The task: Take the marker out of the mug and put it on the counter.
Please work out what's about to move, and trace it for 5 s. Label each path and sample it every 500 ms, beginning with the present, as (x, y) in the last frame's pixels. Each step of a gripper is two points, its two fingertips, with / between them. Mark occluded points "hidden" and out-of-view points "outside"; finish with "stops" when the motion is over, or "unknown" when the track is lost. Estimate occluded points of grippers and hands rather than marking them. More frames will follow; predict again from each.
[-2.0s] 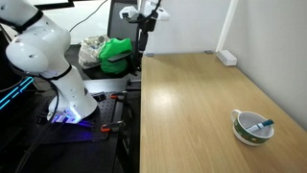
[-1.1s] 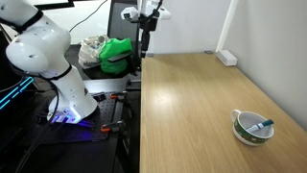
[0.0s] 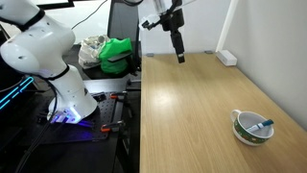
gripper: (182, 61)/(179, 54) (203, 73)/(198, 63) (223, 88)/(215, 75) (235, 99)/(225, 84) (238, 102)/(228, 86) (247, 106)/(236, 89) (260, 111)/(246, 94) (266, 117)/(251, 100) (266, 124)/(250, 106) (264, 129)/(251, 112) (262, 129)/(250, 113)

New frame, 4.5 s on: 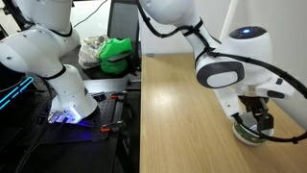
green and white marker: (258, 126) (258, 126) (258, 126) (258, 126) (257, 126) (256, 125) (256, 124) (259, 121) (263, 114) (256, 101) (246, 85)
gripper: (263, 129)/(250, 112) (262, 129)/(250, 114) (260, 132)/(249, 117) (259, 133)/(249, 119) (262, 133)/(251, 120) (259, 127)/(256, 123) (261, 127)/(258, 123) (268, 122)/(265, 119) (274, 115)/(270, 111) (274, 100)/(270, 97) (258, 83)/(254, 80)

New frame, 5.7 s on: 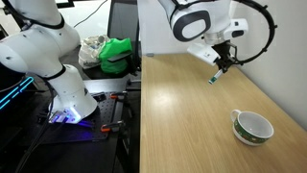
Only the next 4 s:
green and white marker: (218, 74) (204, 79) (194, 84) (188, 92) (182, 98) (176, 105) (175, 118) (176, 120) (177, 123)
gripper: (225, 71)/(222, 70) (206, 74)/(203, 72) (200, 81)/(196, 80) (193, 89)/(189, 88) (185, 98)/(181, 97) (180, 101)/(176, 100) (181, 106)/(174, 104) (190, 103)/(172, 99) (200, 95)/(178, 90)

